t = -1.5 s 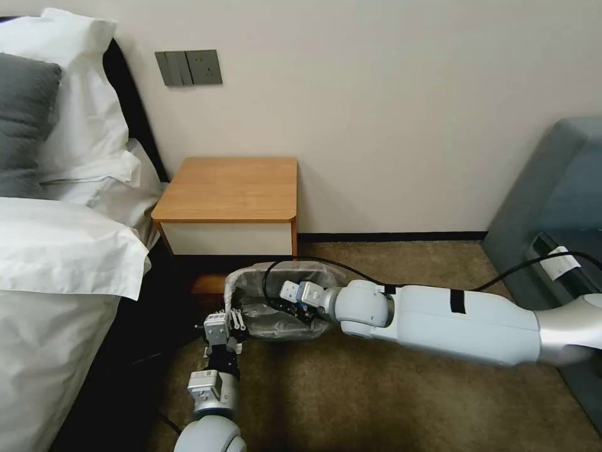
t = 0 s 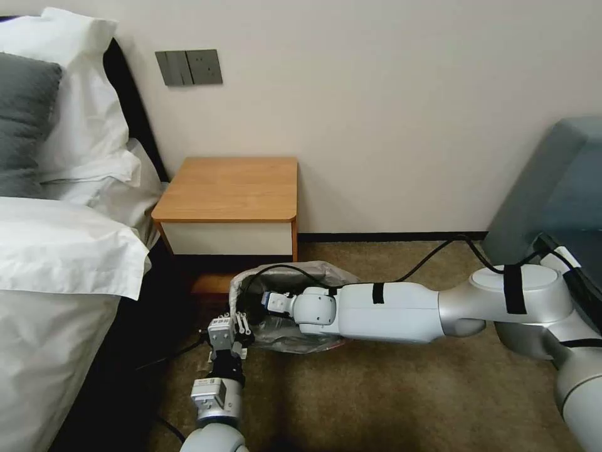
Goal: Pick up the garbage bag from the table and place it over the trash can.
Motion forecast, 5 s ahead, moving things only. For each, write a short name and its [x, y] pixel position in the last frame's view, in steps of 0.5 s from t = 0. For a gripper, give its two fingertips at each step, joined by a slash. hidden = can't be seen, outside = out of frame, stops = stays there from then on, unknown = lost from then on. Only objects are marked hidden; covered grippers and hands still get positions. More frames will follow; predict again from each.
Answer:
gray plastic garbage bag: [293, 307] [294, 312] [296, 315] [299, 316] [300, 313] [302, 308] [306, 308] [309, 310] [312, 311] [313, 305] [311, 296]
beige trash can with pink rim: [293, 311] [295, 315] [297, 317] [300, 319] [301, 316] [303, 311] [307, 312] [310, 313] [313, 315] [313, 313] [309, 310]
robot's left gripper: [236, 292]/[239, 292] [231, 292]/[235, 292] [233, 294]/[236, 293] [237, 299]/[240, 298] [238, 299]/[241, 298] [239, 301]/[241, 300] [243, 303]/[246, 302] [260, 311]/[262, 310] [261, 314]/[264, 313] [249, 313]/[271, 305] [238, 310]/[273, 299]
robot's right gripper: [276, 299]/[276, 299] [281, 304]/[281, 304] [292, 308]/[292, 308] [301, 299]/[301, 299] [324, 267]/[324, 267] [381, 225]/[379, 226] [419, 238]/[390, 243] [423, 249]/[376, 255] [419, 252]/[372, 258] [414, 254]/[368, 260] [414, 254]/[368, 261]

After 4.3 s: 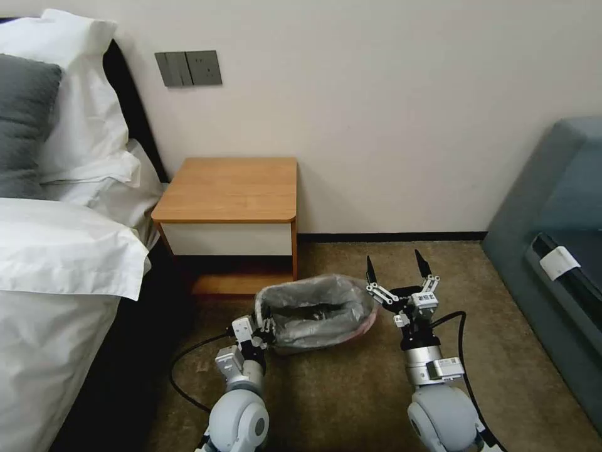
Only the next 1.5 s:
gray plastic garbage bag: [314, 312] [311, 296] stops
robot's left gripper: [255, 313]/[269, 308] [242, 315]/[274, 303] [206, 289]/[247, 281] [170, 299]/[218, 291]
robot's right gripper: [417, 253]/[370, 259] [414, 254]/[367, 260] [417, 256]/[370, 262] [456, 272]/[408, 278]

